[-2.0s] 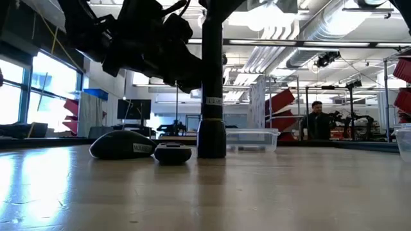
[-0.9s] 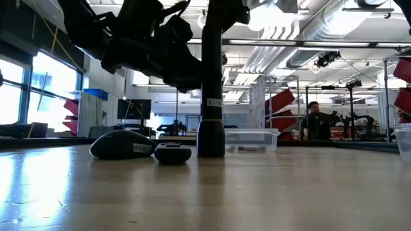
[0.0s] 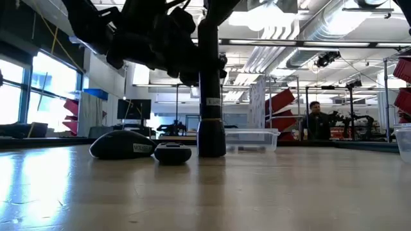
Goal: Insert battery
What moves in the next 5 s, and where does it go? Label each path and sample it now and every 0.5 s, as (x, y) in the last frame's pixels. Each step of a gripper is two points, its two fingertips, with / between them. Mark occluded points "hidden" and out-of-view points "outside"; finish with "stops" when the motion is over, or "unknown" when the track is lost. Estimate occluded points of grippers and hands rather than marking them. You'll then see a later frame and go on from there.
left gripper: (226, 60)/(226, 74) (226, 60)/(226, 74) (226, 62)/(226, 75) (225, 67)/(223, 79) (224, 70)/(220, 80) (215, 70)/(212, 83) (175, 64)/(172, 82) (119, 56)/(113, 78) (108, 65)/(100, 84) (106, 60)/(100, 80) (118, 22)/(119, 52)

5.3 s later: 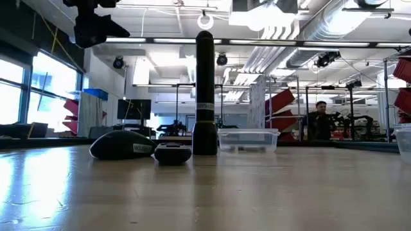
left gripper: (125, 0)/(130, 35) (129, 3)/(128, 39) (135, 8)/(128, 43) (141, 8)/(134, 40) (132, 1)/(131, 37) (139, 0)/(139, 31) (159, 5)/(159, 26) (171, 26)/(170, 41) (183, 51)/(182, 65) (202, 71)/(198, 84) (216, 85)/(211, 95)

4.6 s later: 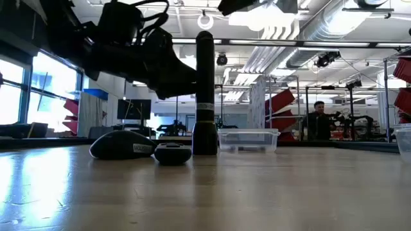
left gripper: (205, 74)/(202, 87) (218, 88)/(213, 98) (218, 88)/(214, 95) stops
right gripper: (218, 8)/(224, 15) (216, 7)/(220, 10) (206, 13)/(209, 16) (202, 20)/(206, 22) (202, 28)/(207, 30) (201, 32)/(207, 34) (200, 30)/(205, 33) (200, 31)/(205, 35) (200, 30)/(205, 33) stops

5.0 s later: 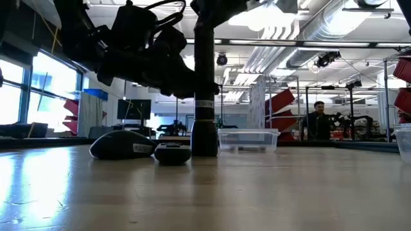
black flashlight: (204, 92) (204, 92) (203, 92) (203, 93) (205, 95) (206, 97) (207, 99) (209, 99) (210, 97) (210, 94) (209, 90)
left gripper: (219, 87)/(215, 93) (218, 88)/(215, 93) (217, 88)/(216, 93) (216, 89)/(216, 95) (218, 91)/(215, 96) (220, 93)/(216, 97) (222, 96)/(217, 99) (223, 97)/(218, 99) (225, 95)/(219, 98) (224, 91)/(222, 95) (223, 86)/(224, 91)
right gripper: (197, 28)/(204, 31) (198, 28)/(205, 32) (198, 30)/(205, 33) (199, 33)/(207, 36) (200, 39)/(209, 41) (200, 44)/(212, 46) (201, 49)/(215, 51) (202, 45)/(216, 50) (206, 29)/(214, 39) (203, 13)/(217, 26) (203, 3)/(223, 20)

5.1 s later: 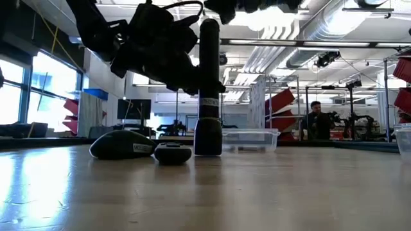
black flashlight: (209, 89) (211, 90) (219, 89) (220, 89) stops
left gripper: (223, 85)/(224, 90) (225, 87)/(225, 92) (233, 85)/(233, 91) (234, 85)/(235, 90) stops
right gripper: (204, 4)/(224, 24) (200, 18)/(215, 30) (201, 25)/(210, 36) (204, 26)/(208, 42) (208, 27)/(208, 48) (210, 29)/(207, 53) (208, 31)/(206, 56) (207, 28)/(205, 55) (207, 29)/(205, 57) stops

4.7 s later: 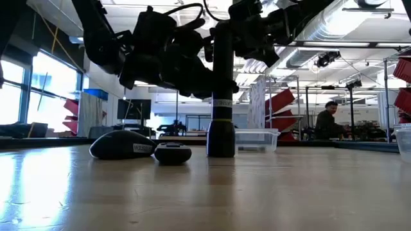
black flashlight: (222, 90) (222, 91) (222, 92) (218, 92) (213, 92) (205, 94) (201, 96) (197, 99) (197, 103) stops
left gripper: (236, 84)/(238, 90) (236, 85)/(238, 90) (236, 85)/(238, 91) (232, 87)/(233, 92) (228, 89)/(227, 93) (219, 92)/(217, 95) (214, 94)/(211, 97) (209, 98)/(205, 100) (210, 101)/(204, 103) (214, 96)/(196, 99) (201, 87)/(189, 92)
right gripper: (211, 30)/(207, 58) (209, 32)/(208, 58) (208, 33)/(209, 58) (204, 34)/(208, 49) (199, 35)/(205, 43) (192, 40)/(198, 46) (188, 44)/(193, 49) (185, 47)/(190, 53) (186, 56)/(192, 60) stops

